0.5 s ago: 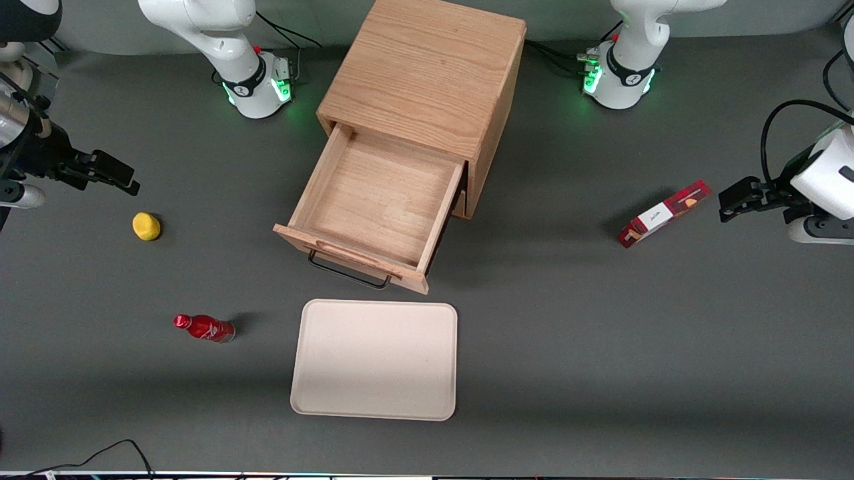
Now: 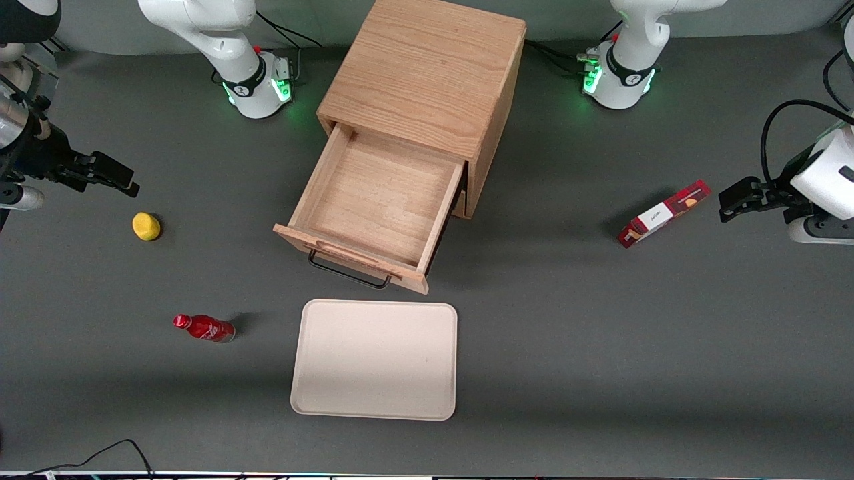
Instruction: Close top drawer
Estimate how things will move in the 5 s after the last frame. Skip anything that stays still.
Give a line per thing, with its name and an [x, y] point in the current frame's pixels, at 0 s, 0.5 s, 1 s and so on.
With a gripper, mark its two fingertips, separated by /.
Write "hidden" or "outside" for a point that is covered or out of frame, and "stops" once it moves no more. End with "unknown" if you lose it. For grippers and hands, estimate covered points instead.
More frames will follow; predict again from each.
gripper: [88, 188]/[136, 193] [86, 191]/[134, 195] [101, 191]/[152, 191] [177, 250]/[227, 233] [264, 289]/[304, 253] [286, 305]/[311, 261] [295, 310]/[318, 268] [311, 309]/[332, 270] [323, 308]/[344, 271] [328, 305]/[349, 269] [334, 298]/[353, 263]

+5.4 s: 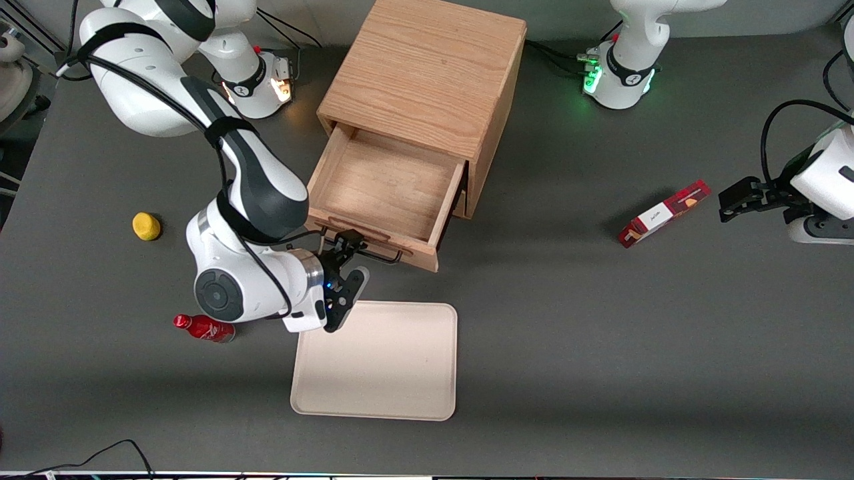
wooden top drawer: [388, 184] [395, 166] [401, 155] [408, 139] [414, 123] [421, 108] stops
gripper: [345, 280]/[364, 245] [351, 260]/[370, 225] [356, 247]/[375, 211] [368, 229]/[387, 195] [370, 212]/[389, 177] [377, 198]/[395, 163] [379, 193]/[399, 159] [379, 193]/[400, 158] [345, 190]/[371, 151] [250, 135]/[300, 110] [86, 146]/[138, 149]

